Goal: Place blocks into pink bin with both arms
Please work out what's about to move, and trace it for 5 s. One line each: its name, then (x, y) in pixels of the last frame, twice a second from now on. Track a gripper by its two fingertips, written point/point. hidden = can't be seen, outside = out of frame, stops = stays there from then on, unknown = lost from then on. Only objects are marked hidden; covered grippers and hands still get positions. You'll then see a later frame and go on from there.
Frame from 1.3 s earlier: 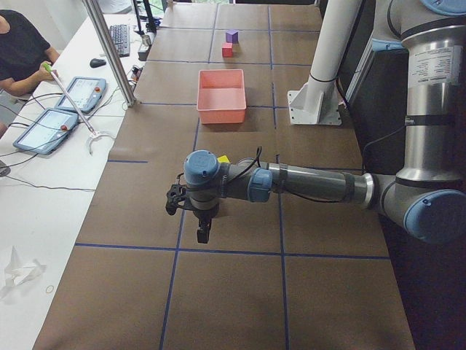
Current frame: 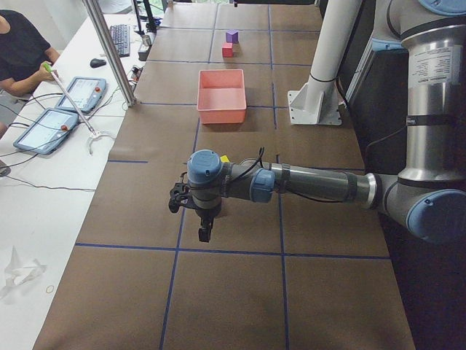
purple block: (232, 36) (232, 36) (232, 36) (232, 36) (232, 36) (232, 36) (227, 33) (221, 30) (220, 39) (221, 55) (225, 72)
robot's left gripper: (207, 238)/(213, 213) (207, 237)/(213, 212) (205, 233)/(212, 209) (205, 232)/(211, 208) (205, 232)/(211, 208) (203, 231)/(210, 207) (204, 216)/(211, 194) (212, 188)/(212, 168) (224, 168)/(219, 151) (227, 165)/(221, 149) (227, 168)/(221, 153)
robot's right gripper: (237, 8)/(237, 3) (235, 17)/(236, 12) (230, 25)/(235, 20) (230, 31)/(235, 26) (232, 36)/(237, 29) (232, 37)/(237, 31) (230, 37)/(233, 33) (222, 31)/(224, 28) (218, 34)/(221, 33) (220, 53)/(224, 51) (225, 74)/(229, 71)

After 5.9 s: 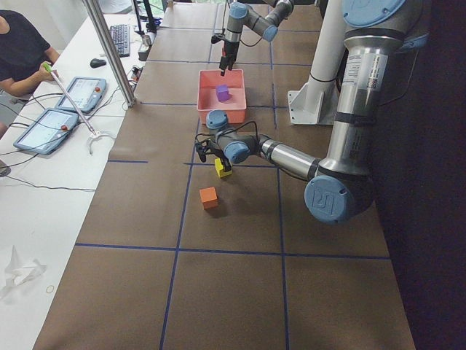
red block: (227, 50) hidden hidden hidden hidden (227, 50) (227, 50) (227, 50) (226, 50) (220, 51) (215, 52)
yellow block: (223, 166) (221, 133) (220, 101) (222, 94) (227, 102) (232, 110) (232, 110) (232, 110) (232, 110) hidden hidden
robot's left gripper: (227, 171)/(223, 160) (223, 136)/(220, 127) (223, 95)/(219, 85) (230, 96)/(226, 86) (232, 98)/(226, 83) (231, 98)/(225, 83) (231, 98)/(226, 82) (229, 94)/(224, 78) (224, 94)/(223, 76) (225, 122)/(227, 106) (209, 155)/(216, 140)
robot's right gripper: (223, 76)/(230, 71) (216, 54)/(224, 49) (216, 44)/(221, 38) (222, 43)/(226, 35) (228, 44)/(228, 35) (231, 46)/(230, 37) (231, 50)/(230, 42) (230, 53)/(230, 44) (229, 53)/(229, 47) (220, 48)/(220, 44) (215, 53)/(217, 49)

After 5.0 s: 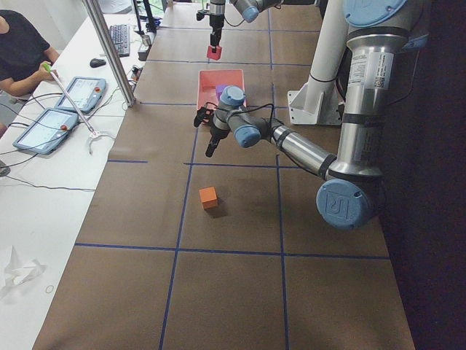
red block: (214, 52) (220, 63) (225, 73) (231, 84) (231, 84) (231, 84) hidden hidden hidden hidden hidden
orange block: (209, 198) (209, 198) (209, 198) (209, 198) (207, 192) (206, 186) (211, 148) (221, 90) (220, 97) (220, 101) (220, 102)
robot's left gripper: (209, 156)/(216, 141) (200, 172)/(206, 156) (194, 191)/(198, 174) (202, 200)/(201, 182) (210, 205)/(208, 188) (212, 201)/(211, 189) (206, 156)/(206, 145) (224, 95)/(224, 85) (231, 94)/(231, 80) (213, 101)/(215, 84) (198, 130)/(201, 113)
robot's right gripper: (216, 54)/(218, 51) (227, 73)/(230, 69) (230, 75)/(234, 68) (227, 67)/(231, 61) (226, 65)/(231, 59) (224, 61)/(229, 55) (222, 54)/(227, 48) (220, 47)/(225, 41) (221, 47)/(225, 40) (221, 46)/(226, 39) (219, 36)/(222, 29)

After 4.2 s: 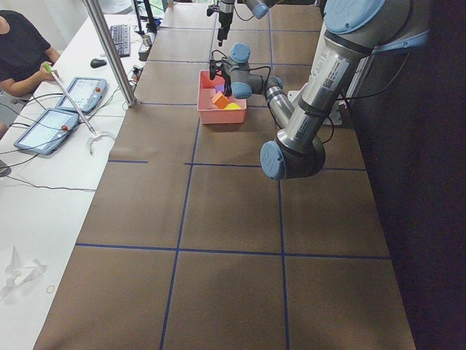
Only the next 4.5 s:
robot's left gripper: (225, 95)/(225, 79) (208, 110)/(210, 93) (190, 149)/(196, 132) (174, 196)/(187, 179) (195, 239)/(207, 216) (208, 250)/(217, 225) (209, 247)/(217, 222) (208, 247)/(216, 222) (211, 249)/(218, 223) (211, 255)/(219, 229)
robot's right gripper: (221, 47)/(226, 40) (220, 43)/(225, 37) (218, 29)/(221, 22) (220, 13)/(221, 7) (224, 8)/(224, 2) (228, 8)/(227, 3) (228, 8)/(228, 2) (228, 8)/(228, 3) (230, 9)/(230, 3) (232, 9)/(232, 4)

